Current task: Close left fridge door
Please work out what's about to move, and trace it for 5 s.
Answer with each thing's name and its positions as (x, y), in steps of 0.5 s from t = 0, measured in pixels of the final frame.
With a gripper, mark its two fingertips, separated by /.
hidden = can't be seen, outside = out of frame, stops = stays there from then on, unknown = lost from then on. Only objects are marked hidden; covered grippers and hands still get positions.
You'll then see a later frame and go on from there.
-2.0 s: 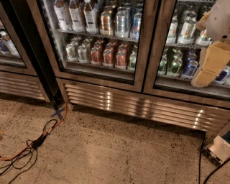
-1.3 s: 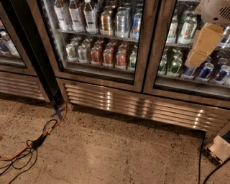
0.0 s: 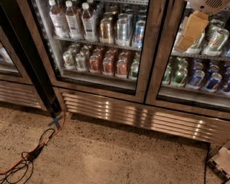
robot gripper: (178, 50)/(182, 26) (173, 45)/(176, 35) (169, 43)/(170, 37) (162, 41)/(163, 37) (157, 42)/(158, 38) (147, 46)/(148, 42) (153, 43)/(153, 40) (157, 41)/(158, 38) (155, 40)/(156, 37) (153, 38)/(154, 36) (150, 37)/(151, 35)

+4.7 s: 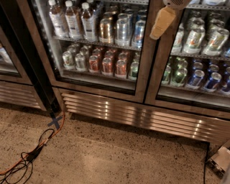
robot gripper: (153, 38)/(153, 36) (149, 37)/(150, 34) (147, 37)/(148, 35) (146, 38)/(146, 35) (146, 37)/(146, 35) stops

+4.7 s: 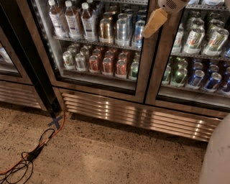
robot gripper: (145, 36)/(145, 34) (145, 36)/(145, 33) (145, 34)/(145, 32) (144, 33)/(145, 31) (144, 32)/(145, 30) (145, 29)/(146, 27) (149, 21)/(150, 19) (152, 16)/(153, 14) (152, 16)/(153, 14) (153, 15)/(154, 13) (153, 14)/(154, 12)

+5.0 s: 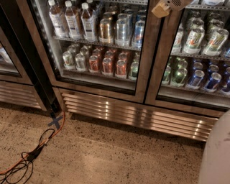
robot gripper: (153, 14)/(154, 12) (154, 13)/(154, 12) (154, 13)/(155, 11) (154, 12)/(154, 11) (153, 12)/(154, 10) (154, 12)/(154, 10) (154, 11)/(155, 10) (153, 12)/(154, 10) (152, 14)/(153, 12) (160, 12)/(161, 10) (194, 1)/(195, 0)

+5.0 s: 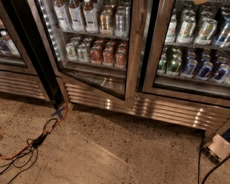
steel-framed glass fridge door: (95, 44) (94, 45) (93, 46) (91, 47) (90, 47) (88, 48) (87, 49) (84, 51) (82, 52) (79, 53) (75, 55)
robot gripper: (194, 1)/(195, 0) (199, 0)/(200, 0) (193, 6)/(193, 4) (182, 23)/(182, 21) (179, 31)/(179, 28) (177, 33)/(178, 30) (174, 38)/(174, 35) (170, 43)/(170, 40) (162, 43)/(161, 40) (148, 40)/(147, 38) (142, 40)/(141, 37)

